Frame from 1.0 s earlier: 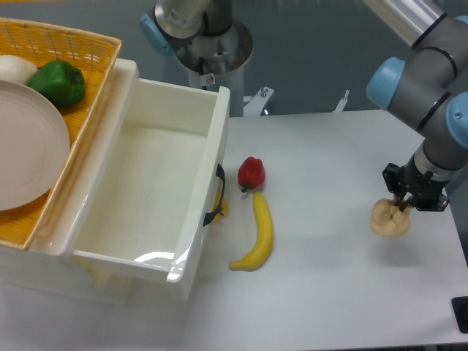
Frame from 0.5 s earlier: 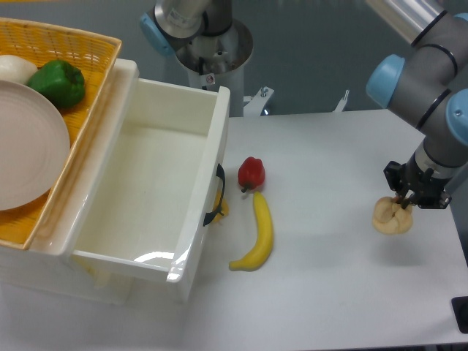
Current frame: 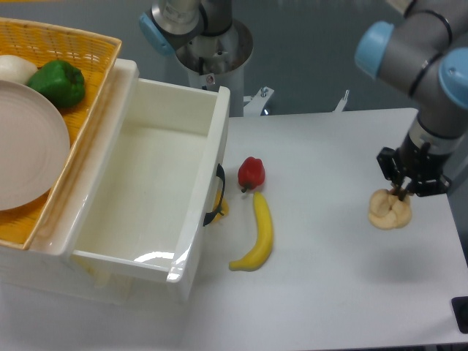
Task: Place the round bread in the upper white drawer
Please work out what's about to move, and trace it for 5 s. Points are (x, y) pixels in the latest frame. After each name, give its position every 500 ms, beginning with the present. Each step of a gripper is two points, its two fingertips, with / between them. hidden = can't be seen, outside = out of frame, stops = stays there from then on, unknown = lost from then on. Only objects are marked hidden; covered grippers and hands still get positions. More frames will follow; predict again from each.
round bread: (390, 209) (325, 201) (253, 195) (200, 181) (160, 174) (181, 184) (192, 192) stops
gripper: (398, 196)/(398, 196) (332, 183)/(332, 183) (257, 180)/(257, 180) (209, 160)/(209, 160) (161, 153)/(161, 153) (177, 169)/(135, 145) (178, 169)/(135, 145) (246, 174)/(200, 158) (312, 179)/(267, 160) (368, 178)/(326, 157) (393, 196)/(358, 171)

